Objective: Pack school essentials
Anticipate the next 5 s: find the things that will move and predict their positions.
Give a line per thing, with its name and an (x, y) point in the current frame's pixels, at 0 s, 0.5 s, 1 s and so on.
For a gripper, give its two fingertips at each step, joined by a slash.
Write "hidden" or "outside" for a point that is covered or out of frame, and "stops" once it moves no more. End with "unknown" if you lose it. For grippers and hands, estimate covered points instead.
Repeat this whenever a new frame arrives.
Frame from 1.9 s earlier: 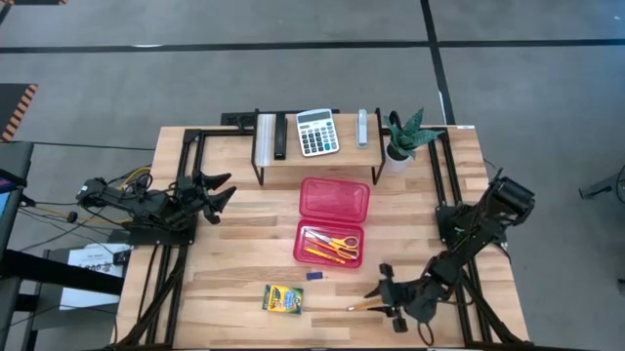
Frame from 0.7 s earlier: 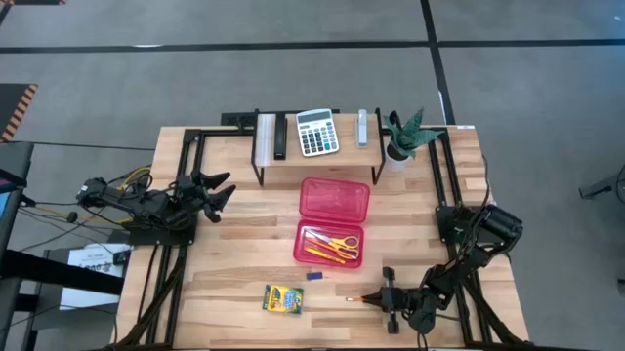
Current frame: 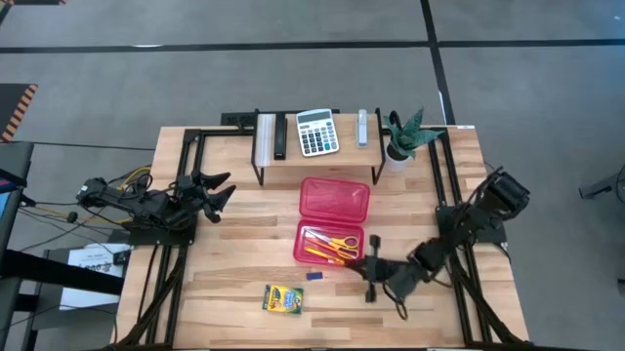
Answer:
orange pencil: (353, 265) (329, 240) (325, 243) (326, 248) stops
yellow crayon box: (283, 299) (283, 299) (283, 299) (283, 299) (283, 299) (283, 300) (283, 301) (284, 301) (285, 302) (288, 305) (294, 315)
robot's right gripper: (344, 265)/(344, 264) (323, 230)/(323, 229) (315, 233)/(316, 231) (311, 241)/(315, 231) (303, 288)/(303, 272) (278, 314)/(277, 288) (277, 312)/(279, 286) (283, 320)/(283, 293) (284, 323)/(283, 296) (293, 314)/(297, 288) (300, 324)/(299, 297)

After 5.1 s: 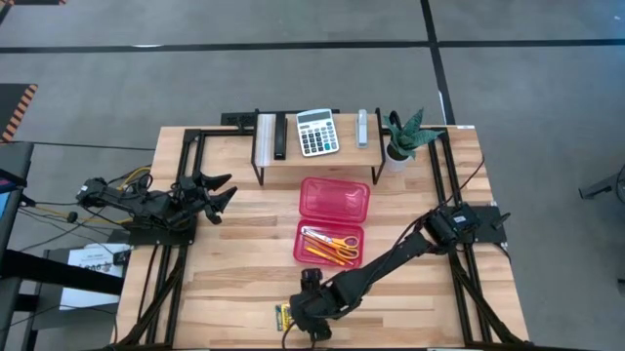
yellow crayon box: (295, 317) (295, 317) (295, 317) (295, 317) (295, 317) (295, 317) (296, 317) (298, 318) (298, 315) (303, 299) (310, 276)
robot's right gripper: (303, 323)/(300, 296) (304, 335)/(305, 307) (298, 329)/(302, 303) (298, 325)/(297, 296) (290, 332)/(287, 301) (295, 331)/(294, 302) (303, 329)/(302, 300) (303, 327)/(303, 309) (300, 324)/(299, 309) (314, 287)/(313, 272) (321, 246)/(324, 233)

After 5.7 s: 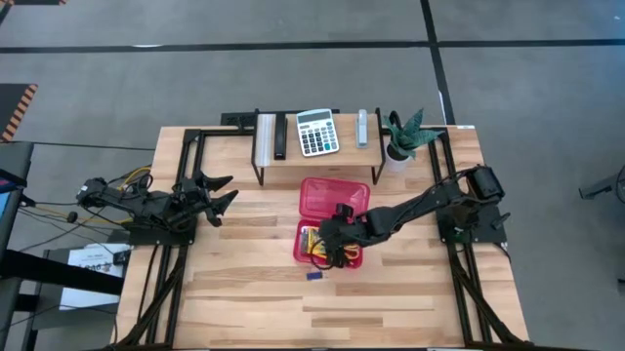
pink plastic pencil case: (331, 222) (331, 222) (331, 223) (331, 224) (329, 226) (327, 227) (327, 227) (326, 229) (325, 232) (322, 231) (315, 214)
robot's right gripper: (321, 245)/(325, 229) (316, 234)/(322, 215) (325, 225)/(327, 220) (320, 234)/(321, 232) (319, 243)/(319, 243) (316, 239)/(317, 237) (314, 294)/(313, 278) stops

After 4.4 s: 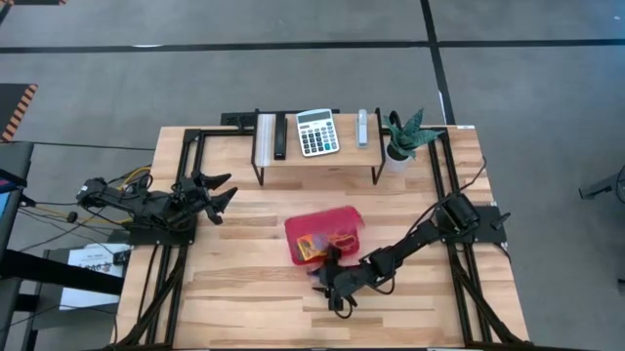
blue eraser: (315, 276) (312, 278) (312, 279) (312, 280) (311, 285) (306, 289) (301, 290) stops
pink plastic pencil case: (324, 235) (315, 214) stops
robot's right gripper: (312, 289)/(312, 274) (309, 292)/(309, 275) (312, 286)/(314, 270) (311, 288)/(312, 278) (313, 286)/(313, 284) (312, 274)/(312, 272) (299, 301)/(300, 286) (304, 301)/(306, 288) (324, 297)/(328, 285) (299, 299)/(304, 281) (299, 299)/(304, 282)

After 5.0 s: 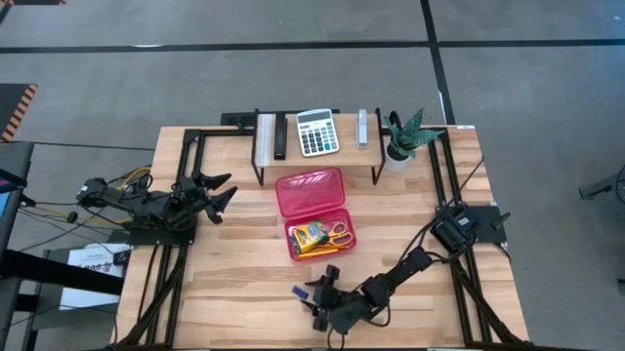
blue eraser: (300, 292) (300, 292) (300, 288) (302, 286) (311, 267) (323, 244) (337, 231) (340, 232) hidden hidden (340, 236)
robot's right gripper: (299, 299)/(304, 282) (298, 298)/(303, 282) (303, 291)/(306, 284) (303, 290)/(304, 286) (300, 278)/(301, 275) (322, 240)/(323, 237) (333, 236)/(335, 231) (328, 239)/(335, 222) (313, 204)/(317, 186) (302, 188)/(305, 170) (306, 183)/(308, 167)

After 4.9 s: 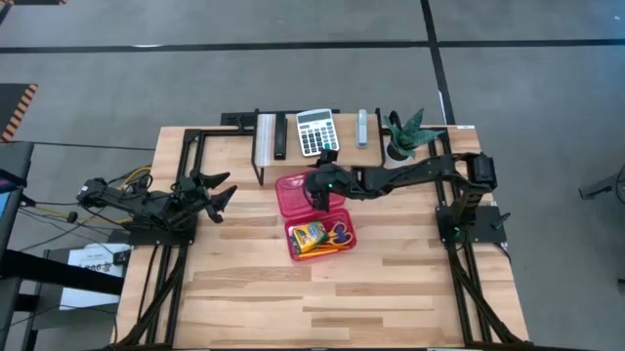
orange pencil: (322, 249) (321, 254) (306, 279) (307, 315) (312, 338) (312, 339) (312, 321) (311, 312) (311, 308) (313, 294) (314, 281)
yellow crayon box: (310, 236) (309, 241) (298, 260) (299, 293) (303, 317) (303, 318) (306, 298) (308, 291) (307, 288) (306, 276) (305, 264)
blue eraser: (340, 234) (341, 242) (328, 271) (332, 307) (338, 326) (337, 328) hidden hidden hidden hidden hidden
pink plastic pencil case: (315, 214) (316, 220) (307, 246) (309, 280) (311, 305) (314, 316) (316, 309) (317, 300) (317, 296) (316, 283) (315, 269)
yellow-handled scissors: (327, 237) (327, 243) (314, 269) (319, 304) (325, 326) (325, 328) (326, 310) (326, 302) (326, 298) (326, 284) (325, 270)
yellow pen: (318, 253) (318, 259) (301, 284) (303, 320) (308, 343) (308, 343) (308, 325) (307, 316) (308, 312) (309, 299) (311, 286)
robot's left gripper: (230, 174)/(237, 186) (230, 174)/(237, 186) (230, 174)/(236, 185) (232, 176)/(236, 187) (232, 177)/(235, 188) (233, 178)/(235, 188) (233, 181)/(231, 190) (234, 182)/(232, 191) (234, 182)/(232, 191) (235, 183)/(232, 192) (239, 195)/(233, 203)
robot's right gripper: (305, 182)/(308, 165) (308, 180)/(309, 174) (307, 200)/(307, 198) (308, 238)/(308, 236) (309, 264)/(309, 262) (315, 297)/(315, 295) (318, 321)/(318, 319) (317, 328)/(316, 323) (319, 334)/(316, 315) (317, 326)/(316, 310) (314, 313)/(315, 299)

